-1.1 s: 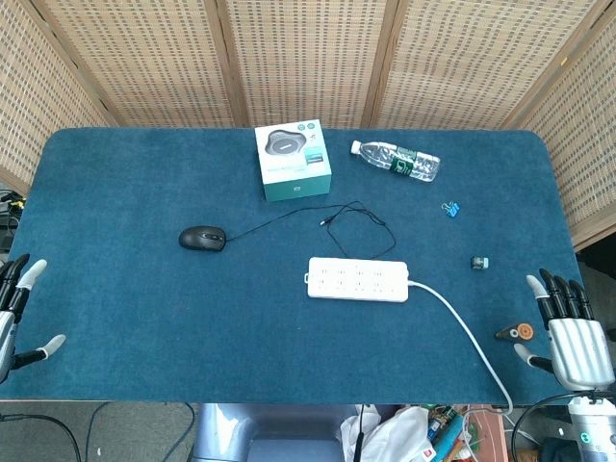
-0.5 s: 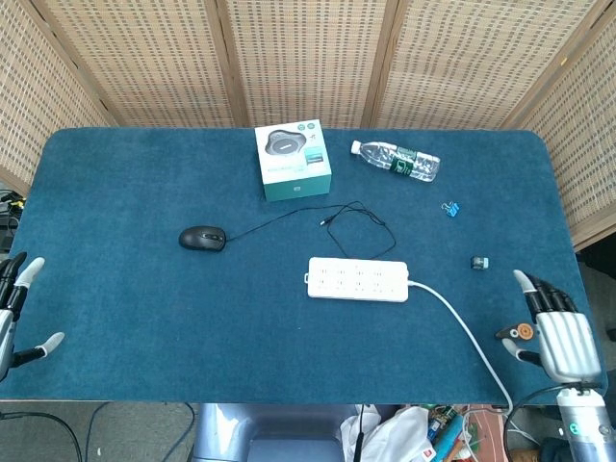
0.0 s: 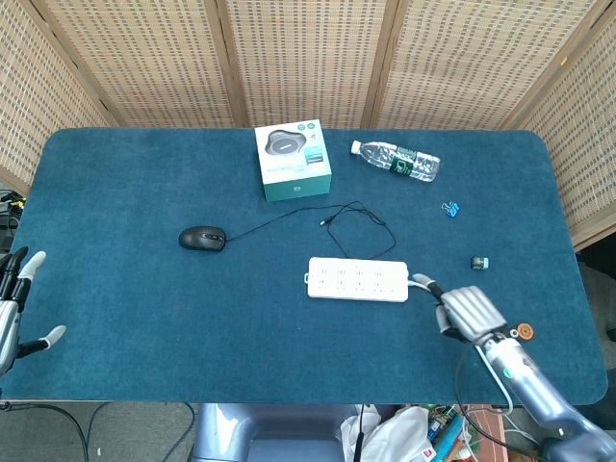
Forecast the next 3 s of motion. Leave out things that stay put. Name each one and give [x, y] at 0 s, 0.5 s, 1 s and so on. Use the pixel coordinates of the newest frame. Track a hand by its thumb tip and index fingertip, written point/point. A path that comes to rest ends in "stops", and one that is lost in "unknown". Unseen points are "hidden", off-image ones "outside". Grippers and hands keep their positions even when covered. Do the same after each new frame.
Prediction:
right robot hand: [439, 310]/[415, 277] [410, 301]/[390, 278] [406, 296]/[388, 278] [407, 295]/[390, 278] [407, 295]/[391, 279] [404, 292]/[389, 274] [428, 282]/[414, 248]

